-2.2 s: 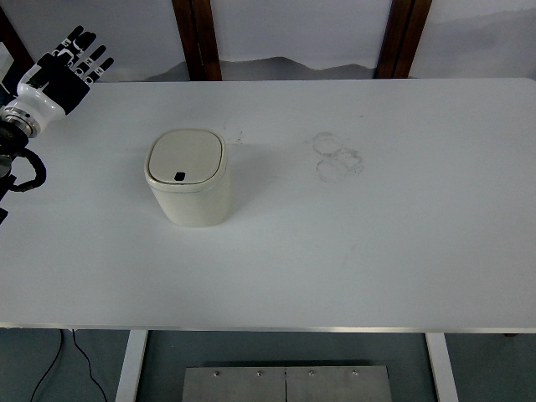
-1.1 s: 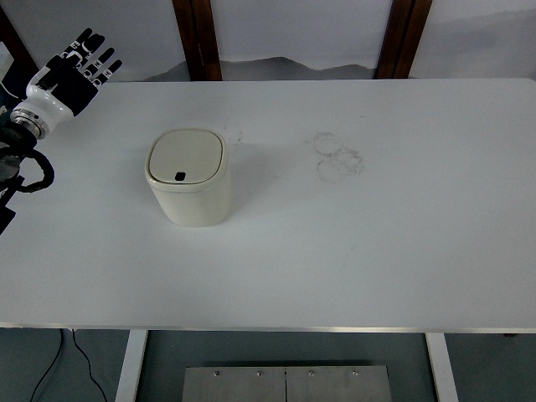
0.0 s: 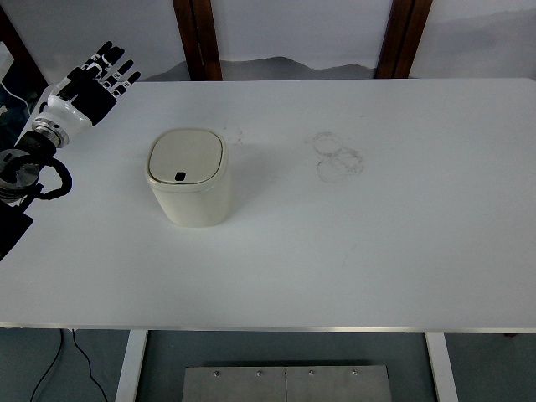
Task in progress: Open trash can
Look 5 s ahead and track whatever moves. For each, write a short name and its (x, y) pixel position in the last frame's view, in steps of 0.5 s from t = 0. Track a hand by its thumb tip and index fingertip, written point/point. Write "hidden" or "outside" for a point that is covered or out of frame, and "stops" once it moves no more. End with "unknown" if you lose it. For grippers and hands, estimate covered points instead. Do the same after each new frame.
black and white robot hand: (120, 49)/(110, 44) (116, 3)/(108, 0) (119, 0)/(112, 0) (153, 43)/(150, 21) (187, 86)/(188, 42) (197, 134)/(212, 79) (182, 167)/(212, 112) (169, 187)/(203, 134) (163, 204)/(194, 155) (166, 205)/(199, 157) (170, 207)/(203, 159)

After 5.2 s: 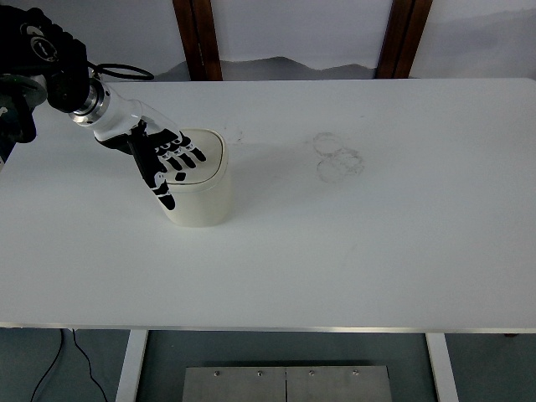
small cream trash can with hinged lid: (188, 176) (189, 176) (189, 175) (189, 174) (189, 168) (189, 161) stops
black and white robot hand: (172, 208)/(204, 160) (175, 202)/(207, 154) (178, 196)/(210, 147) (181, 180)/(213, 131) (183, 116)/(216, 72) (185, 51)/(219, 12) outside outside outside outside outside

